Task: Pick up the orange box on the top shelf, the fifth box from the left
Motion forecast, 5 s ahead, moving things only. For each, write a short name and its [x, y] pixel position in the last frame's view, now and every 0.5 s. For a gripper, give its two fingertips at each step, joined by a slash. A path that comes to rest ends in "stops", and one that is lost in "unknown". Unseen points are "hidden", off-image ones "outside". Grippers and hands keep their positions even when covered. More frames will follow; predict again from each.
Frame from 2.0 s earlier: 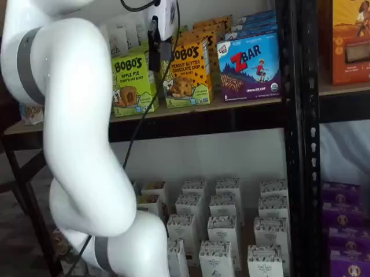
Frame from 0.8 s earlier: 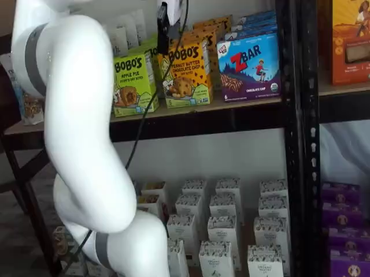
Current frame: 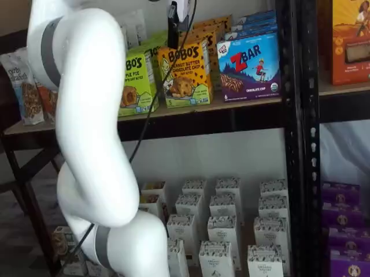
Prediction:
gripper: [174, 46]/[183, 30] [183, 49]/[191, 33] [190, 53]/[197, 39] [188, 59]/[195, 46] [186, 63]/[193, 52] [186, 64]/[193, 51] [187, 63]/[194, 51] [189, 64]/[196, 52] stops

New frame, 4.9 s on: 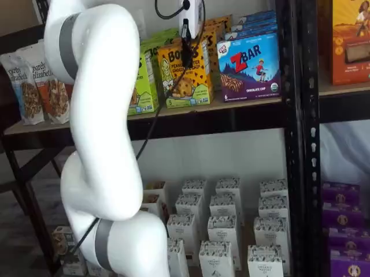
orange Bobo's peanut butter chocolate chip box: [186, 73] [186, 73] [186, 73] [186, 73] [186, 73] [186, 73] [185, 74] [185, 74] [183, 74] [180, 77] [177, 83]
gripper: [189, 64]/[194, 55] [189, 64]/[194, 55] [189, 65]/[194, 56] [189, 65]/[194, 56] [190, 65]/[194, 58] [190, 66]/[194, 58] [190, 65]/[194, 58] [190, 64]/[193, 58] [187, 63]/[191, 57] [184, 64]/[188, 58] [181, 71]/[185, 65]

